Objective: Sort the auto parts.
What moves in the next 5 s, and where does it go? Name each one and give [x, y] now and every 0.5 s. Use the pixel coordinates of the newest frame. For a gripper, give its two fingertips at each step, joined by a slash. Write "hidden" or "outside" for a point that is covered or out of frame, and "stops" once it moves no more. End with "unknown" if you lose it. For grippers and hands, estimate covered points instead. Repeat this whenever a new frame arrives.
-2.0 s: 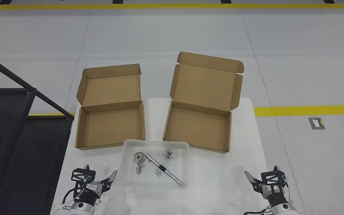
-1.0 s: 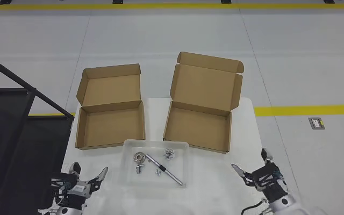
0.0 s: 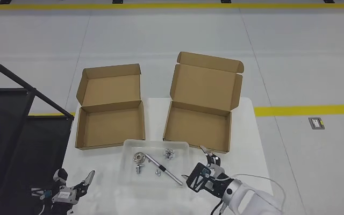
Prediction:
round perforated metal hub: [169, 154] [169, 154] [169, 154] [169, 154] [169, 154] [169, 154] hidden hidden hidden hidden [160, 141]
robot's left gripper: [60, 170]/[96, 172] [63, 170]/[99, 172] [62, 170]/[98, 172] [62, 171]/[99, 172] [64, 169]/[99, 171] [64, 168]/[100, 170] [62, 169]/[98, 170] [61, 170]/[98, 171] [60, 171]/[97, 172] [61, 170]/[98, 172] [67, 169]/[104, 172]
robot's right gripper: [181, 178]/[203, 145] [156, 184]/[169, 150] [154, 180]/[168, 148] [154, 180]/[168, 148] [155, 179]/[171, 149] [157, 179]/[176, 152] [156, 171]/[177, 149] [158, 165]/[179, 148] [160, 162]/[178, 148] [157, 160]/[166, 152] [156, 142]/[165, 130]

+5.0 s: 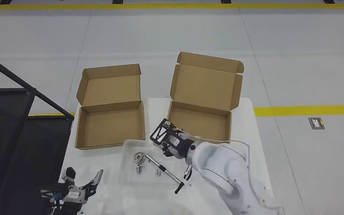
round perforated metal hub: [160, 141] [175, 109] [175, 113] [184, 114] stops
robot's left gripper: [67, 169]/[104, 172] [61, 173]/[98, 174] stops
robot's right gripper: [156, 142]/[165, 130] [172, 111]/[181, 104] [171, 117]/[180, 110] [180, 118]/[189, 114] [180, 119]/[191, 114] [174, 121]/[197, 112] [164, 116]/[186, 104] [151, 162]/[169, 132] [150, 177]/[163, 147] [156, 173]/[164, 156] [158, 173]/[164, 161]

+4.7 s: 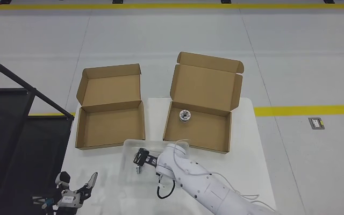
metal rod with black band: hidden hidden hidden hidden [157, 146] [172, 132] [194, 124] [209, 126] [210, 128] stops
robot's right gripper: [158, 172]/[164, 159] [159, 172]/[164, 161] [161, 166]/[161, 165] [150, 160]/[150, 160] [153, 139]/[153, 138] [158, 132]/[159, 131] [195, 121]/[196, 121] [205, 124]/[206, 124] [207, 126]/[207, 126] [210, 126]/[210, 126] [207, 128]/[213, 124]

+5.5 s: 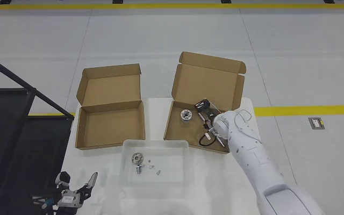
robot's right gripper: [203, 124]/[211, 119] [176, 130]/[181, 123] [150, 165]/[152, 153] [142, 176]/[145, 160] [148, 173]/[151, 161] [151, 175]/[154, 164] [151, 173]/[153, 165] [151, 173]/[152, 167] [146, 161]/[146, 160] [147, 131]/[147, 131] [170, 126]/[170, 125]

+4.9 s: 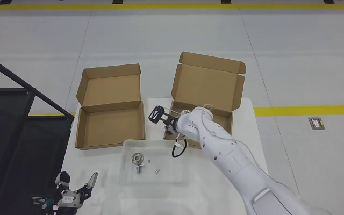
robot's right gripper: [166, 127]/[166, 126] [180, 130]/[180, 129] [181, 129]/[181, 128] [179, 130]/[182, 126] [177, 128]/[180, 125] [164, 125]/[166, 121] [150, 152]/[151, 142] [152, 175]/[152, 160] [153, 181]/[155, 149] [159, 184]/[156, 152] [160, 178]/[158, 162]

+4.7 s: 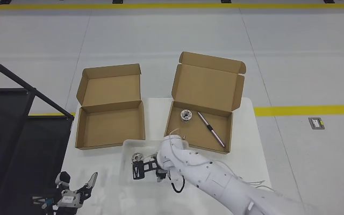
translucent plastic tray: [154, 163] [154, 163] [154, 163] [154, 163] [155, 160] [154, 156] stops
open cardboard box: [110, 107] [110, 107] [110, 107] [110, 107] [110, 105] [110, 101] stops
round metal flange: [138, 159] [138, 159] [138, 159] [138, 159] [138, 157] [137, 150] stops
metal elbow fitting: hidden hidden hidden hidden [139, 167] [139, 161] stops
robot's right gripper: [160, 184]/[156, 154] [160, 177]/[158, 164] [159, 176]/[158, 166] [158, 169]/[158, 169] [147, 148]/[147, 147] [166, 142]/[166, 142] [183, 134]/[183, 133] [184, 130]/[185, 130] [192, 124]/[192, 124] [191, 128]/[196, 124] [187, 124]/[193, 119]

